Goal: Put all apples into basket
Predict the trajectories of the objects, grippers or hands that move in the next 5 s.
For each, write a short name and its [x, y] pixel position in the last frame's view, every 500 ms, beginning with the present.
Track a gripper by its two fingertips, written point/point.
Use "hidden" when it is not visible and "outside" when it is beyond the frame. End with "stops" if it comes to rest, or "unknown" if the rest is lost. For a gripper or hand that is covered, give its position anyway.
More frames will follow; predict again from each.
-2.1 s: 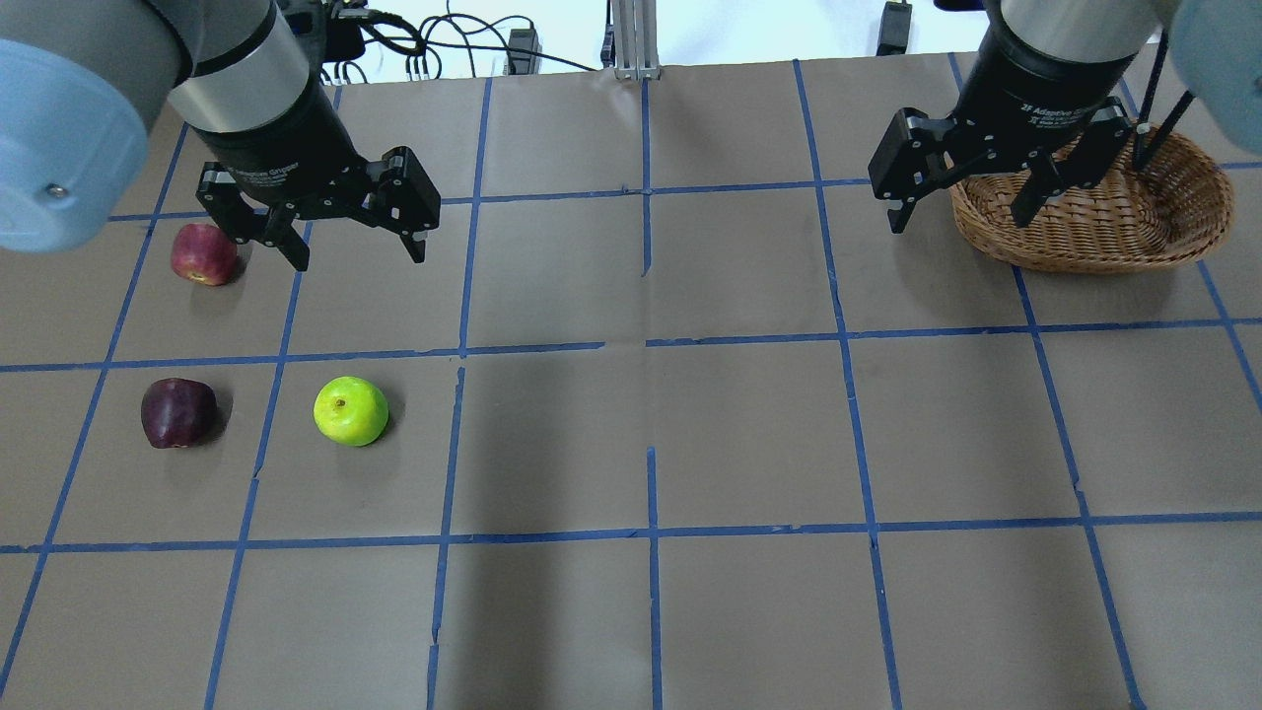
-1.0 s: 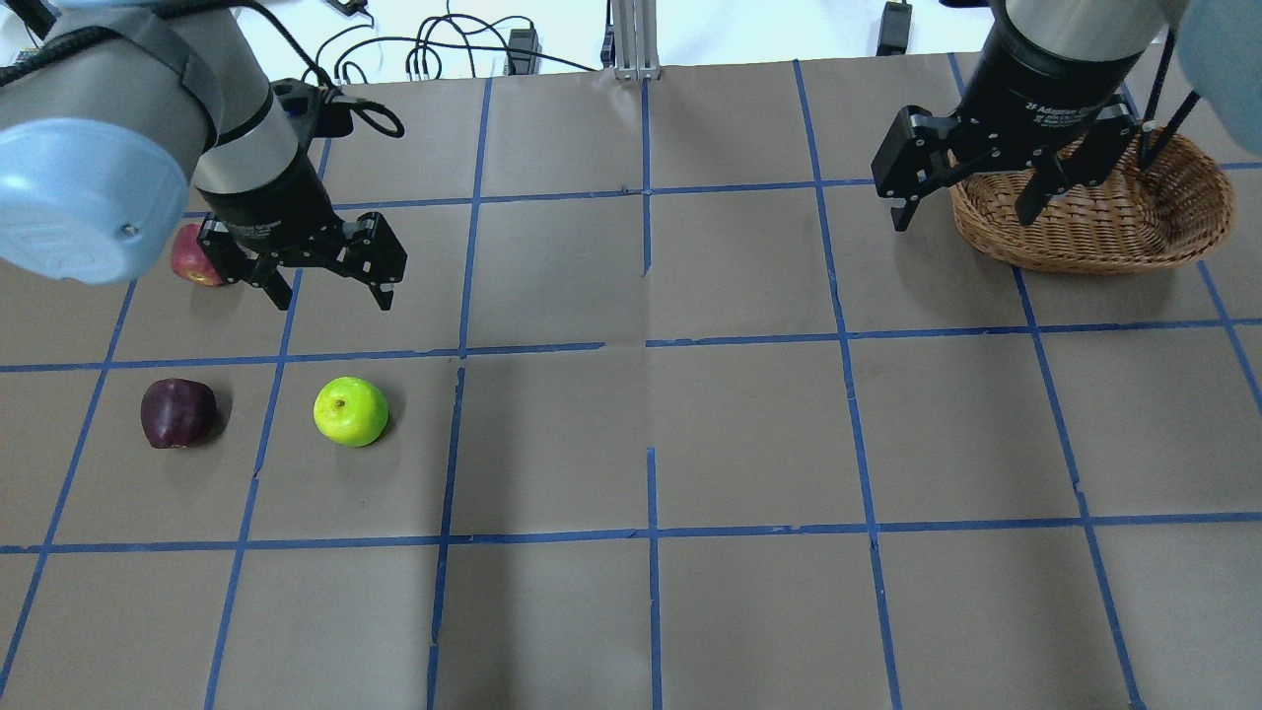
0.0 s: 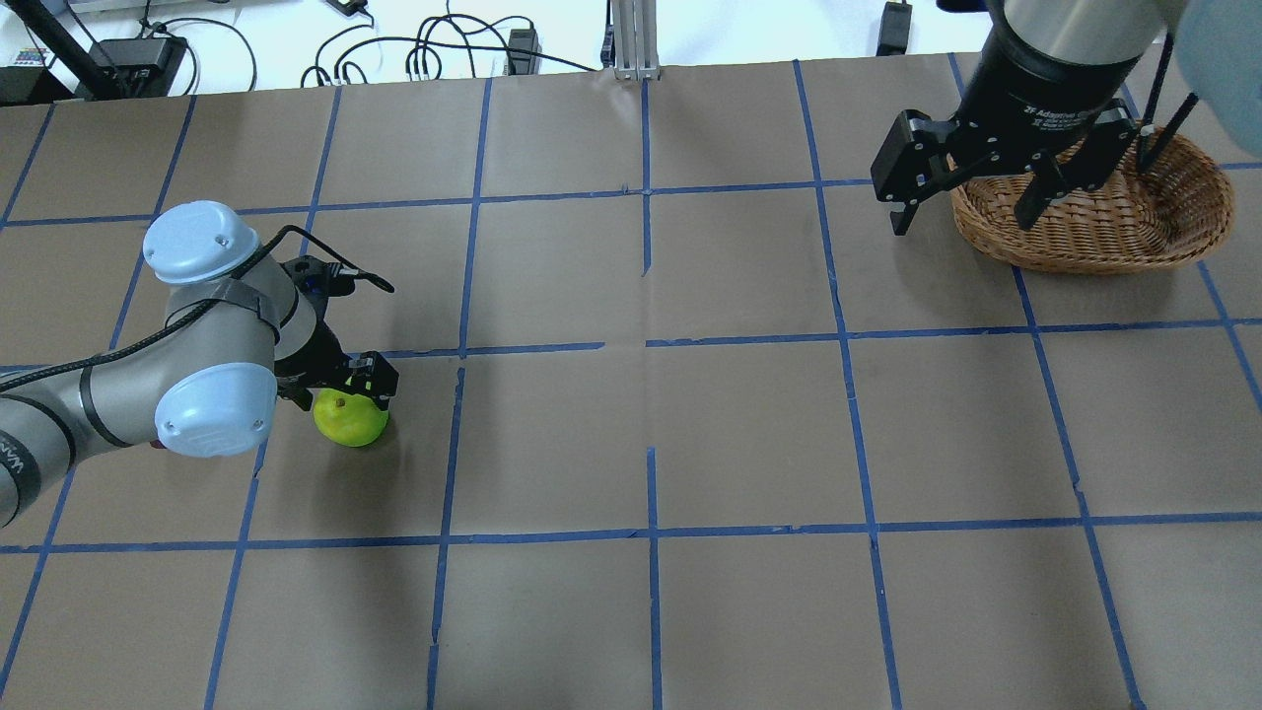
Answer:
green apple: [351, 410] [351, 410] [436, 387] [536, 360] [635, 333] [637, 329] [637, 329] [637, 329] [637, 329] [637, 329] [684, 300]
robot's left gripper: [314, 404]/[384, 403] [325, 406]/[388, 405] [371, 362]/[429, 350] [527, 335]/[584, 316] [603, 338]/[659, 315] [567, 313]/[630, 283] [427, 286]/[500, 269] [278, 283]/[358, 279] [175, 320]/[250, 329] [112, 384]/[185, 384] [144, 400]/[211, 397]
robot's right gripper: [900, 226]/[1013, 221] [900, 227]/[1013, 222] [900, 227]/[1014, 222] [900, 225]/[1013, 220] [904, 224]/[1015, 220] [882, 248]/[982, 246] [780, 245]/[870, 244] [666, 269]/[745, 280] [600, 305]/[673, 316] [602, 328]/[672, 337] [609, 332]/[672, 341]

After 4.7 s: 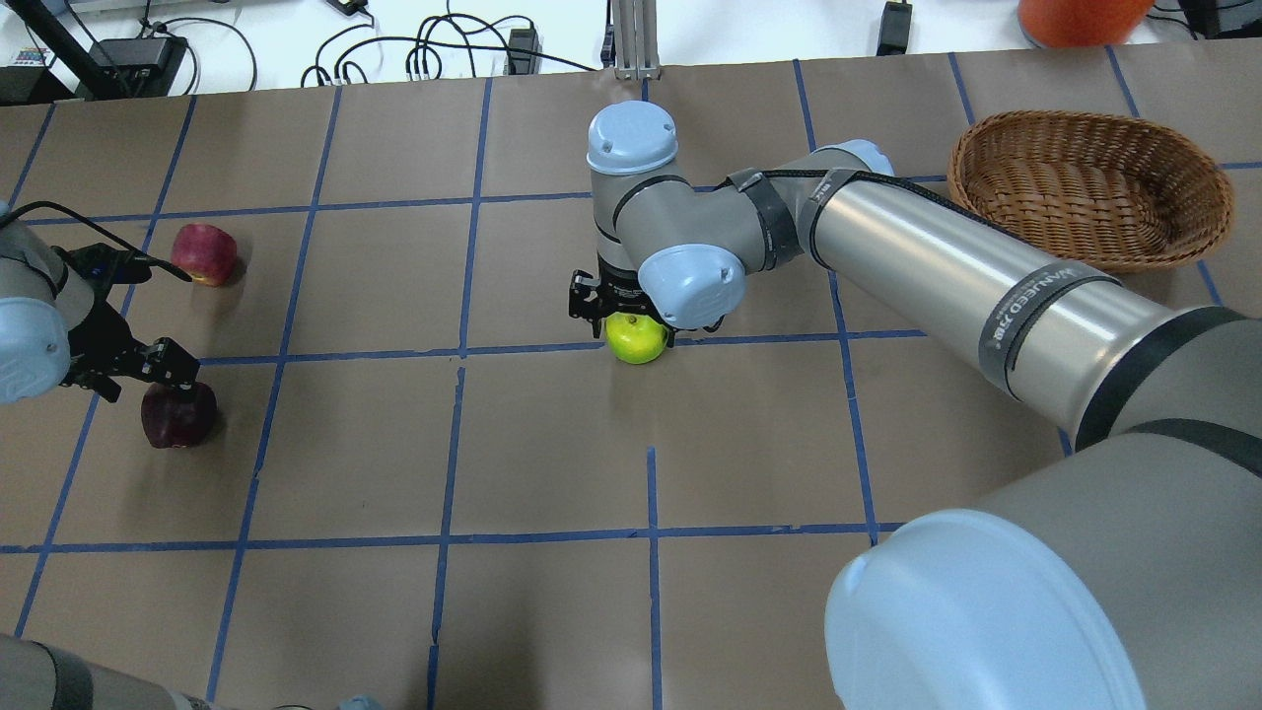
green apple: [637, 329] [719, 279] [838, 230] [1052, 186] [1166, 183] [1175, 194] [1173, 195] [1173, 195] hidden [1173, 195] [1173, 195]
dark purple apple: [179, 412] [182, 412] [207, 392] [291, 323] [452, 293] [586, 324] [627, 337] [629, 345] stops
robot's left gripper: [121, 396]/[193, 394] [153, 404]/[219, 400] [170, 407]/[221, 404] [234, 330]/[289, 317] [429, 294]/[482, 269] [584, 338]/[633, 313] [587, 336]/[650, 303] [456, 273]/[526, 245] [250, 222]/[326, 213] [168, 215]/[232, 227] [171, 237]/[227, 252]
robot's right gripper: [603, 333]/[670, 342] [626, 319]/[686, 328] [818, 218]/[888, 228] [1048, 177]/[1125, 172] [1137, 192]/[1209, 179] [1139, 207]/[1215, 193] [1095, 188]/[1175, 171] [891, 192]/[968, 186] [699, 271]/[772, 256] [611, 339]/[681, 322] [594, 360]/[661, 345]

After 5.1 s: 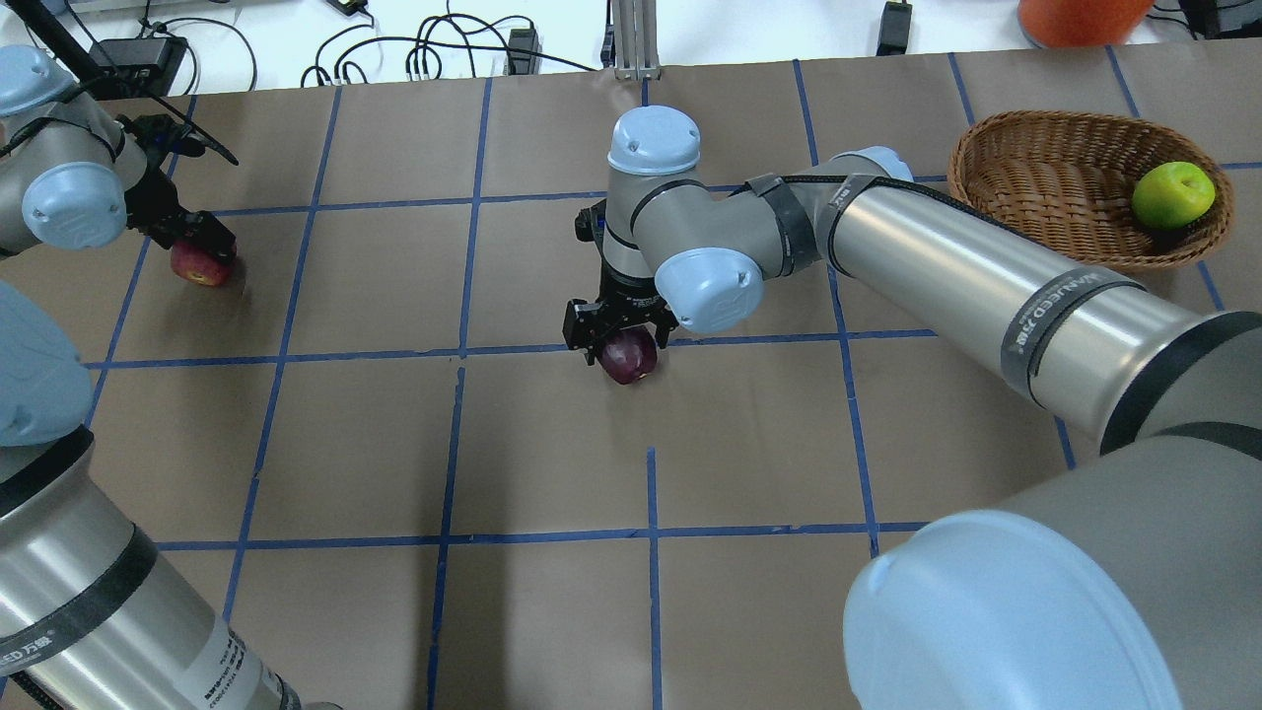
dark purple apple: [627, 349] [743, 292] [859, 234] [1037, 190] [1117, 189] [1125, 197] [1114, 203] [1114, 203] hidden hidden hidden
red apple: [205, 254] [229, 252] [253, 250] [348, 265] [529, 317] [639, 349] [655, 351] stops
robot's left gripper: [172, 244]/[228, 259] [182, 252]/[233, 265] [195, 247]/[244, 255] [321, 270]/[378, 265] [524, 327]/[582, 315] [619, 361]/[676, 346] [586, 318]/[661, 302] [460, 277]/[555, 265] [314, 269]/[419, 263] [304, 235]/[406, 230] [270, 233]/[373, 223]
robot's right gripper: [593, 360]/[658, 345] [598, 342]/[654, 333] [723, 256]/[787, 249] [997, 193]/[1067, 180] [1091, 194]/[1155, 177] [1095, 193]/[1170, 174] [1060, 167]/[1140, 146] [889, 187]/[966, 174] [720, 264]/[792, 252] [627, 321]/[698, 314] [617, 360]/[684, 352]

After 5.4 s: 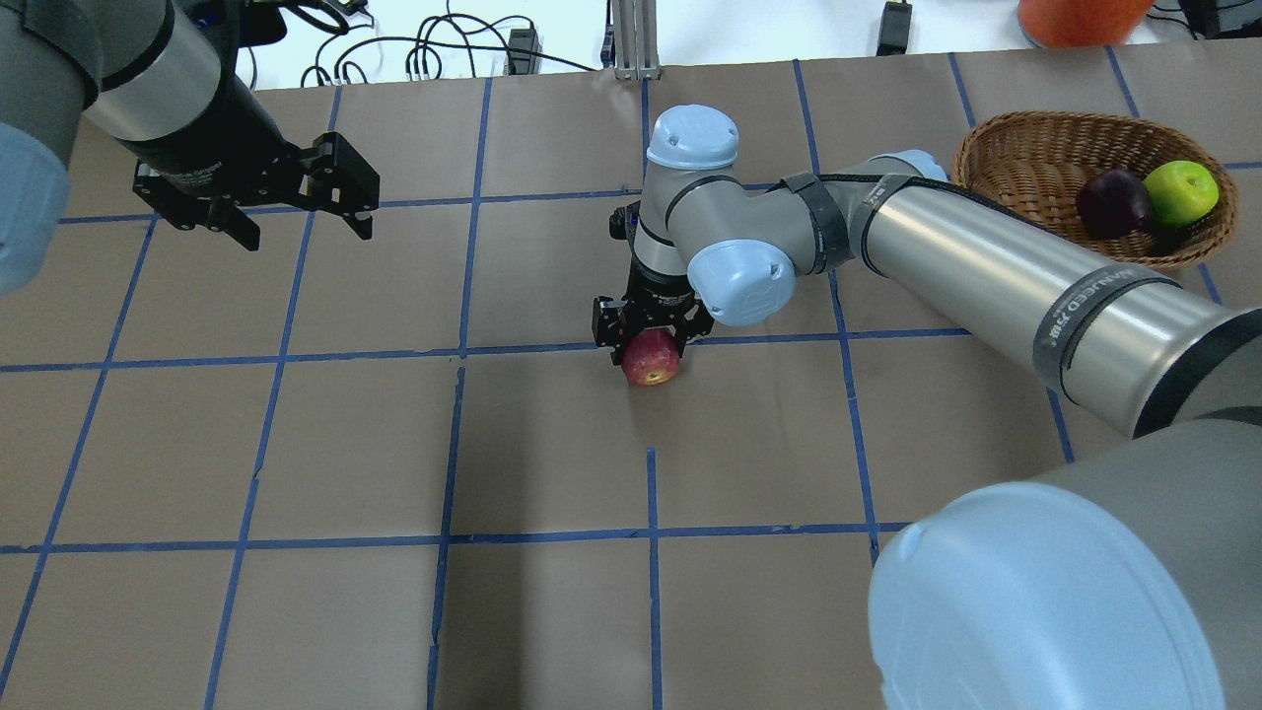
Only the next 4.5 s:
red apple: [651, 355] [794, 260] [986, 189] [1040, 180] [1058, 170] [1051, 162] [1051, 162] [1051, 162] hidden hidden
robot's left gripper: [263, 240]/[365, 229] [254, 213]/[358, 202] stops
robot's right gripper: [617, 359]/[678, 352] [701, 276]/[761, 274] [941, 190]/[1007, 192] [1025, 174]/[1089, 170] [1020, 175]/[1094, 172] [1027, 161]/[1108, 156] [985, 152]/[1082, 144] [858, 254]/[960, 246] [890, 277]/[995, 273] [906, 273]/[1014, 272]

